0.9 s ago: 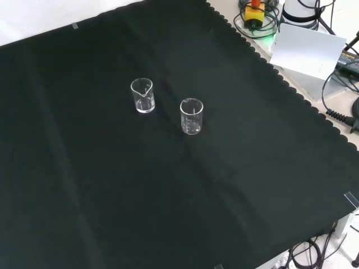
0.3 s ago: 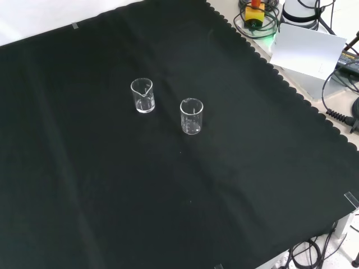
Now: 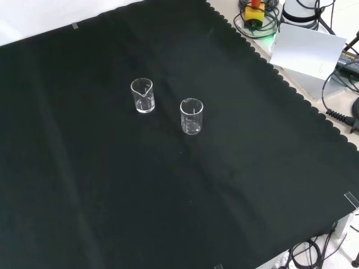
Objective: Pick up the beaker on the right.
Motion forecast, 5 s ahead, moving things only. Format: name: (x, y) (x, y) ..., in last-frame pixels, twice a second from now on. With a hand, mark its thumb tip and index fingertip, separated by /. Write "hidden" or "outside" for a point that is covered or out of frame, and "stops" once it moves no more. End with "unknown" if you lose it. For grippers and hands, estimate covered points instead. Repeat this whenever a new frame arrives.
five-fingered robot hand: outside outside outside (159, 39)/(123, 34) (158, 49)/(121, 45) (157, 66)/(117, 64) (157, 77)/(116, 76) (159, 81)/(119, 83) (160, 87)/(122, 90) (159, 92)/(124, 96) (158, 94)/(124, 98)

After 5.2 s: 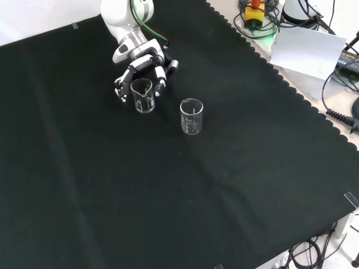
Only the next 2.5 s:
clear glass beaker with spout: (143, 96) (143, 95) (142, 94) (145, 91) (144, 72) (161, 66)
five-fingered robot hand: (157, 95)/(124, 99) (156, 95)/(126, 99) (156, 95)/(129, 100) (159, 94)/(132, 96) (160, 77)/(130, 78) (178, 72)/(146, 73)

